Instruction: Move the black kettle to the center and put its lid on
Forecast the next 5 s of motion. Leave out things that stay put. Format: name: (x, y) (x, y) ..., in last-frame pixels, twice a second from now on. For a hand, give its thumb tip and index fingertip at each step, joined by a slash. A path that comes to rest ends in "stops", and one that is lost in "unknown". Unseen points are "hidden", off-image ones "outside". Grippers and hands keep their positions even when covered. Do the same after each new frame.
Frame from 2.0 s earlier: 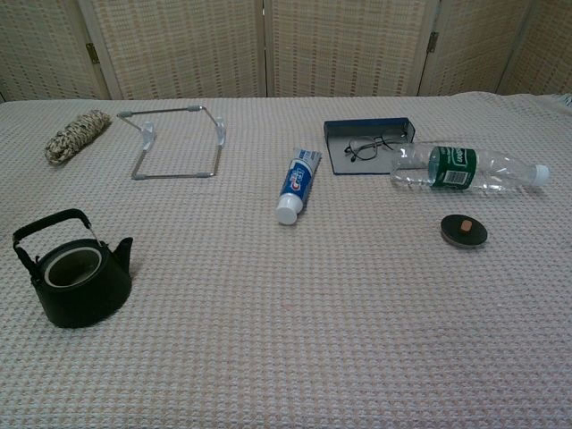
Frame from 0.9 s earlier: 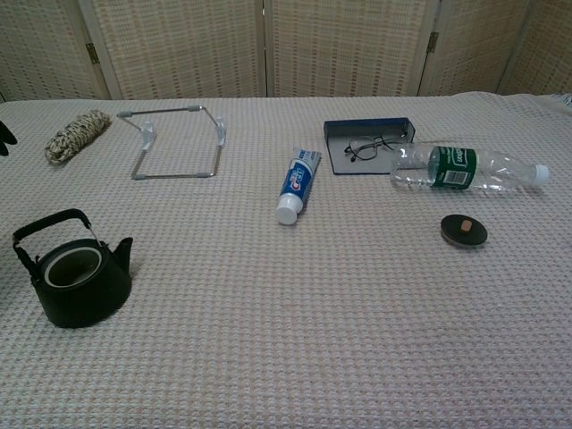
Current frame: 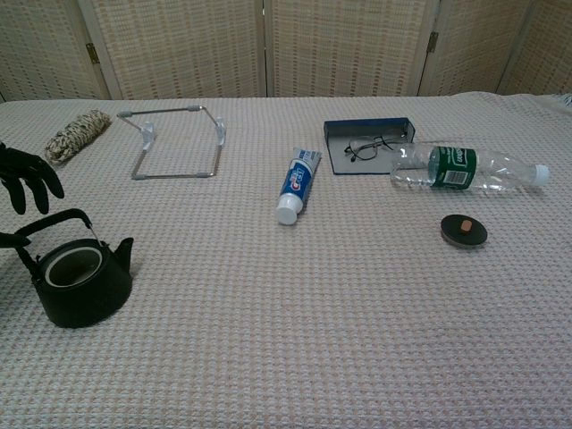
black kettle: (79, 277) (79, 277) (78, 277) (70, 276) (58, 274) (101, 237) (181, 230) (271, 236) (331, 238) (345, 234) (340, 231)
left robot hand: (28, 241)/(21, 212) (55, 236)/(38, 209) (57, 235)/(35, 208) (47, 231)/(25, 210) (49, 215)/(18, 203) (79, 182)/(47, 165) (172, 166)/(145, 144) (273, 172)/(250, 149) (343, 178)/(328, 163) (360, 178)/(347, 167) (342, 189)/(358, 159)

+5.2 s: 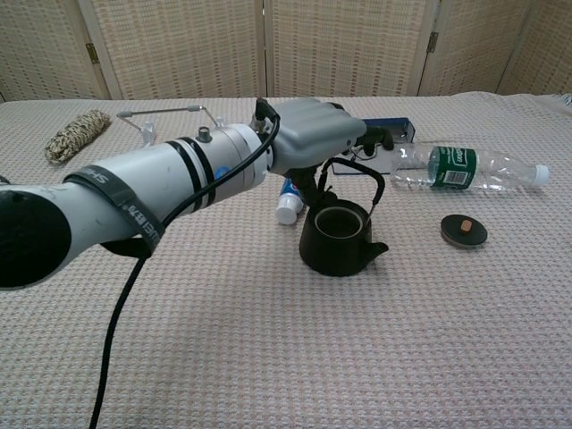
black lid with wooden knob: (464, 231) (464, 231) (464, 231) (464, 231) (464, 231) (464, 231) (464, 231) (464, 231) (464, 231) (452, 225) (398, 195)
left robot hand: (333, 197)/(368, 154) (306, 201)/(345, 150) (183, 134)/(188, 85) (48, 131)/(48, 82) (0, 125)/(0, 76) outside outside outside outside outside outside
right robot hand: outside outside outside outside (529, 224)/(475, 165) (479, 248)/(433, 204) (483, 250)/(441, 212) (478, 251)/(440, 216) (472, 251)/(438, 220) (459, 244)/(426, 213) (408, 216)/(370, 185)

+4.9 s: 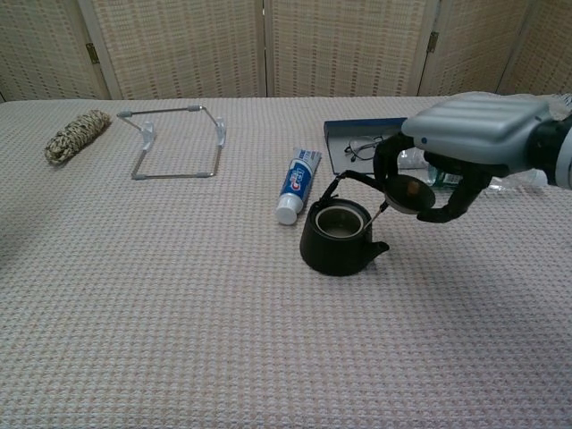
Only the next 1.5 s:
black lid with wooden knob: (409, 194) (354, 199) (341, 215) (341, 219)
right robot hand: (419, 215)/(381, 184) (365, 219)/(326, 190) (356, 225)/(311, 195) (381, 200)/(324, 152)

